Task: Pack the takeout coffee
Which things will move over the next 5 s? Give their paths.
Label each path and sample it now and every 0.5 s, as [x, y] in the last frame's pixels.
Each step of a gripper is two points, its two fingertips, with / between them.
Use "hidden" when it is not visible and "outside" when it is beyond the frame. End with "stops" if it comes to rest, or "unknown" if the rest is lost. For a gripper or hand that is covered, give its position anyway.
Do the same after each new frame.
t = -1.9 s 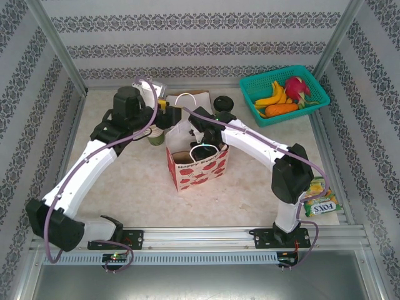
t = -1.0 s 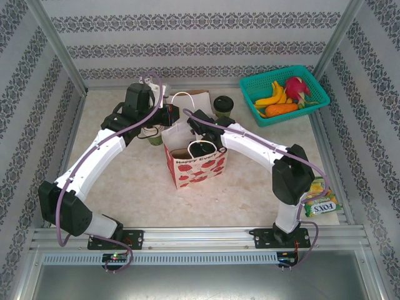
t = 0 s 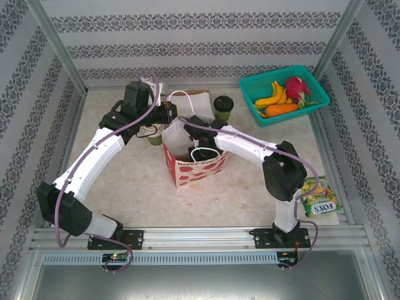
robot's left gripper: [177, 110]/[177, 110] [175, 110]/[176, 110] [175, 110]/[175, 110] [176, 111]/[176, 111] [177, 111]/[177, 111] [177, 112]/[177, 112] [177, 111]/[177, 111] [177, 112]/[177, 112] [178, 111]/[178, 111] [178, 112]/[178, 112] [183, 117]/[183, 117]
robot's right gripper: [198, 165]/[199, 165] [194, 166]/[203, 164] [199, 164]/[199, 164] [200, 172]/[200, 172] [197, 166]/[197, 166] [197, 165]/[198, 165] [193, 166]/[194, 166] [195, 169]/[199, 168] [186, 159]/[194, 156] [180, 137]/[196, 133] [192, 126]/[212, 113]

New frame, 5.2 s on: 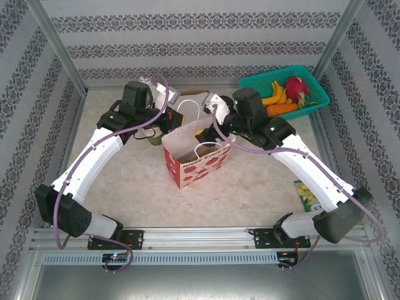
red and white paper bag: [197, 151] [197, 151] [196, 150] [196, 150] [193, 149] [188, 149] [194, 149] [209, 148] [208, 149] [203, 150] [199, 151]
brown cardboard cup carrier: [197, 162] [197, 162] [196, 161] [195, 161] [192, 160] [189, 160] [195, 160] [209, 158] [208, 158] [203, 160] [199, 160]
robot's left gripper: [185, 118]/[185, 118] [186, 118]/[186, 118] [184, 115]/[185, 115] [185, 115]/[185, 115] [185, 115]/[186, 115] [159, 106]/[177, 118] [122, 112]/[147, 110] [124, 117]/[149, 114] [134, 120]/[158, 117] [139, 122]/[162, 120] [142, 125]/[164, 123]
robot's right gripper: [197, 132]/[211, 112] [207, 120]/[209, 106] [200, 124]/[199, 111] [196, 122]/[195, 116] [196, 123]/[196, 123] [201, 130]/[201, 130] [210, 127]/[211, 127] [230, 133]/[231, 133] [228, 134]/[228, 134] [219, 136]/[220, 136] [216, 137]/[216, 137]

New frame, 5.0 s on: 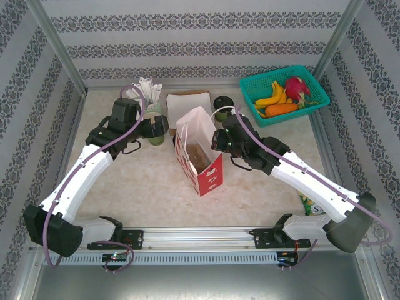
robot's left gripper: [142, 125]/[164, 123] [141, 127]/[163, 123] [130, 138]/[154, 132] [142, 147]/[163, 138] [146, 145]/[166, 136] [143, 139]/[163, 129] [142, 130]/[160, 119] [142, 127]/[160, 115] stops
robot's right gripper: [216, 137]/[216, 137] [209, 138]/[210, 138] [198, 137]/[221, 137] [194, 148]/[213, 143] [197, 151]/[215, 142] [217, 112]/[240, 106] [235, 102]/[257, 106] [220, 104]/[239, 105] [217, 104]/[236, 105] [215, 105]/[233, 106] [216, 105]/[232, 106]

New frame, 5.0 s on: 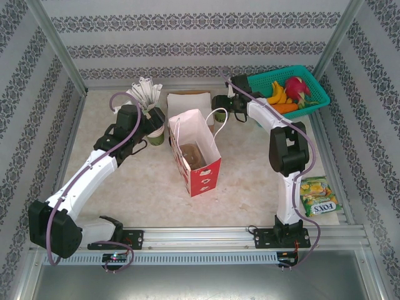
green coffee cup with black lid: [221, 109] [229, 126] [237, 144] [240, 153] [239, 157] [238, 161] [237, 162] [237, 162] [238, 161] [240, 160] [243, 160]
robot's left gripper: [141, 126]/[159, 114] [140, 125]/[159, 114] [140, 124]/[160, 115] [142, 124]/[161, 115] [142, 124]/[162, 116] [142, 125]/[162, 116] [143, 125]/[163, 117] [143, 125]/[163, 117] [143, 125]/[163, 117] [143, 121]/[164, 115] [164, 96]/[184, 104]
robot's right gripper: [216, 105]/[232, 107] [223, 119]/[239, 122] [231, 136]/[247, 139] [231, 155]/[248, 156] [230, 155]/[251, 157] [228, 156]/[249, 158] [227, 159]/[250, 159] [227, 162]/[250, 161] [228, 162]/[248, 161] [231, 163]/[250, 161] [234, 162]/[253, 160]

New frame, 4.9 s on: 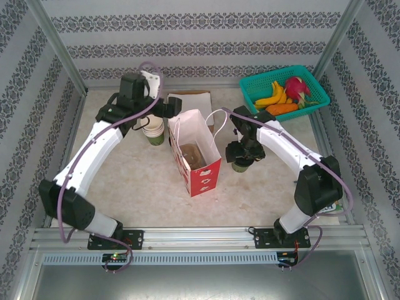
green coffee cup with black lid: [242, 159] [247, 162] [251, 161] [254, 160] [257, 157] [259, 155] [253, 137] [233, 133] [214, 142] [207, 145] [209, 146]
brown cardboard cup carrier: [193, 160] [193, 160] [194, 159] [196, 160] [196, 164] [197, 167] stops
robot's left gripper: [157, 97]/[179, 103] [180, 102]/[192, 114] [189, 108]/[192, 112] [186, 112]/[186, 112] [180, 119]/[180, 119] stops
robot's right gripper: [233, 161]/[253, 159] [237, 164]/[257, 162] [242, 163]/[262, 162] [244, 163]/[264, 163] [245, 163]/[265, 162] [249, 156]/[271, 156] [250, 138]/[273, 140] [225, 131]/[247, 129] [206, 147]/[226, 143] [197, 149]/[216, 145] [201, 150]/[220, 147]

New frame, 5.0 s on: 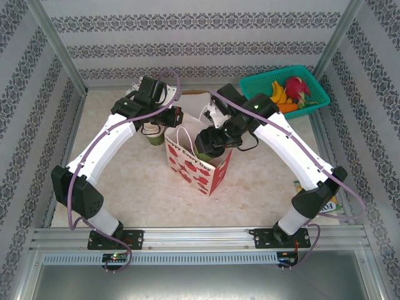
green coffee cup with black lid: [209, 146] [212, 146] [206, 152] [208, 150] [206, 153] [208, 157] [209, 159] [209, 161] hidden hidden hidden
robot's right gripper: [201, 150]/[220, 147] [204, 153]/[223, 147] [197, 159]/[215, 152] [202, 159]/[219, 150] [199, 160]/[215, 149] [202, 164]/[218, 153] [204, 167]/[219, 156] [206, 170]/[222, 158] [208, 174]/[223, 162] stops

